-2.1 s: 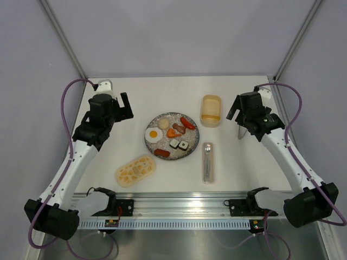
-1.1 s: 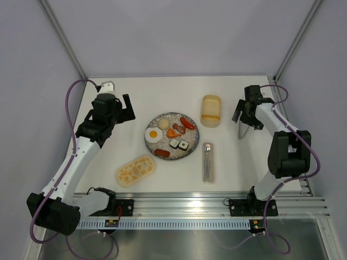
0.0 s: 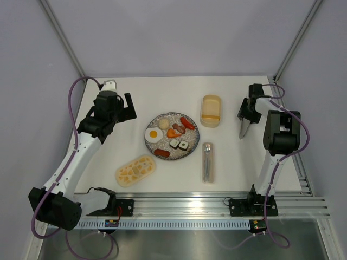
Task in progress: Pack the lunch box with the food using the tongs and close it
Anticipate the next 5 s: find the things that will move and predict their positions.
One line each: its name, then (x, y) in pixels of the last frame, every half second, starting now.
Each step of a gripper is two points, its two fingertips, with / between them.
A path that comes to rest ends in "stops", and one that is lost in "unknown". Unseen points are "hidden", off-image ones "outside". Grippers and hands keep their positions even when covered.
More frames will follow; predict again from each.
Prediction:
metal tongs: (246, 118) (249, 113) (237, 120) (220, 131) (210, 134) (205, 131) (200, 127) (197, 123) (195, 120) (194, 123) (194, 123)
robot's right gripper: (241, 119)/(251, 123) (245, 117)/(248, 119) (230, 118)/(234, 119) (215, 136)/(220, 136) (206, 137)/(212, 136) (201, 136)/(208, 134) (199, 132)/(207, 129) (195, 126)/(203, 122) (194, 126)/(201, 121) (193, 128)/(200, 124) (194, 129)/(199, 125)

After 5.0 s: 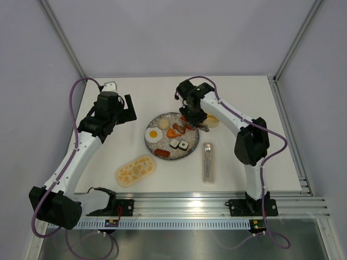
metal tongs: (194, 123) (194, 121) (196, 117) (207, 108) (214, 102) (214, 105) (213, 107) (213, 107) (213, 105) (211, 103) (202, 117)
red sausage: (188, 123) (187, 121) (187, 116) (199, 105) (209, 100) (210, 104) (209, 107) (209, 107) (209, 106) (209, 106) hidden
robot's left gripper: (113, 117)/(133, 112) (113, 117)/(132, 112) (113, 117)/(132, 113) (112, 118)/(132, 114) (112, 118)/(132, 114) (112, 119)/(132, 115) (111, 119)/(131, 115) (111, 119)/(131, 115) (111, 120)/(131, 116) (109, 120)/(129, 116) (106, 118)/(126, 112)
robot's right gripper: (194, 129)/(199, 125) (193, 125)/(198, 122) (193, 121)/(198, 119) (207, 109)/(213, 108) (211, 105)/(217, 105) (210, 108)/(216, 108) (209, 110)/(215, 110) (208, 110)/(215, 111) (208, 109)/(216, 110) (210, 100)/(219, 101) (193, 123)/(202, 121)

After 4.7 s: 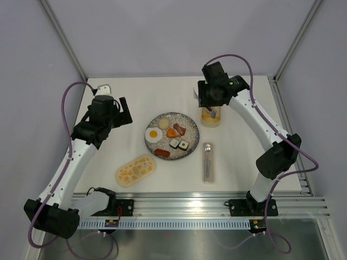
metal tongs: (208, 102) (196, 130) (197, 146) (196, 148) (195, 148) (195, 148) (196, 144) (199, 134) (205, 126) (213, 117) (219, 110)
sushi roll piece: (183, 146) (183, 146) (183, 146) (183, 146) (183, 146) (184, 145) (185, 141) (189, 130) (197, 120) (207, 111) (214, 106)
robot's right gripper: (201, 105)/(210, 105) (192, 135)/(201, 133) (196, 151)/(204, 147) (196, 154)/(204, 149) (194, 154)/(203, 148) (194, 152)/(201, 147) (195, 148)/(201, 144) (197, 136)/(204, 133) (203, 129)/(210, 128) (210, 121)/(218, 120) (216, 113)/(223, 112)

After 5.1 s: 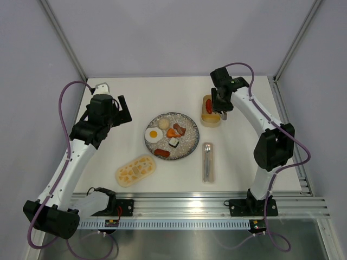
metal tongs: (220, 108) (218, 108) (218, 107) (217, 105) (214, 102) (198, 117) (192, 124) stops
robot's right gripper: (217, 112)/(224, 112) (216, 112)/(223, 112) (215, 112)/(224, 111) (215, 109)/(224, 109) (212, 103)/(221, 103) (194, 124)/(203, 121) (189, 132)/(197, 129) (187, 133)/(195, 129) (187, 135)/(196, 130) (187, 133)/(192, 130) (189, 130)/(194, 127)

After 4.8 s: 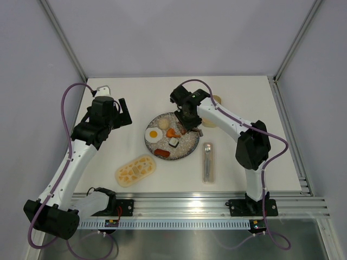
metal tongs: (189, 127) (192, 125) (191, 122) (191, 125) (191, 126) (192, 127) (193, 129) (193, 129) (195, 128) (198, 125) (208, 120)
bacon strip: (182, 128) (183, 124) (183, 124) (183, 124) (183, 124) (183, 124) (182, 124) (183, 125) (184, 124) (187, 121) (199, 115)
robot's right gripper: (188, 132)/(193, 129) (191, 125)/(194, 123) (189, 126)/(196, 122) (189, 130)/(198, 125) (189, 132)/(198, 127) (189, 133)/(198, 128) (190, 134)/(198, 130) (191, 133)/(198, 131) (193, 132)/(199, 129) (195, 130)/(201, 126) (208, 122)/(214, 120)

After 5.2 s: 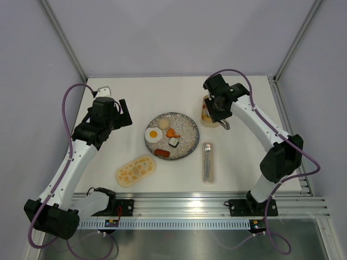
metal tongs: (216, 116) (218, 118) (218, 118) (219, 118) (219, 118) (219, 118) (218, 115) (215, 113) (224, 112) (235, 110) (246, 108)
bacon strip: (208, 111) (210, 113) (210, 114) (210, 115) (210, 116) (210, 117) stops
robot's right gripper: (215, 121)/(222, 119) (219, 125)/(225, 123) (218, 126)/(224, 123) (218, 125)/(225, 122) (217, 126)/(225, 122) (217, 126)/(226, 122) (217, 122)/(222, 120) (216, 121)/(220, 119) (215, 122)/(219, 121) (216, 117)/(220, 115) (241, 114)/(247, 115)

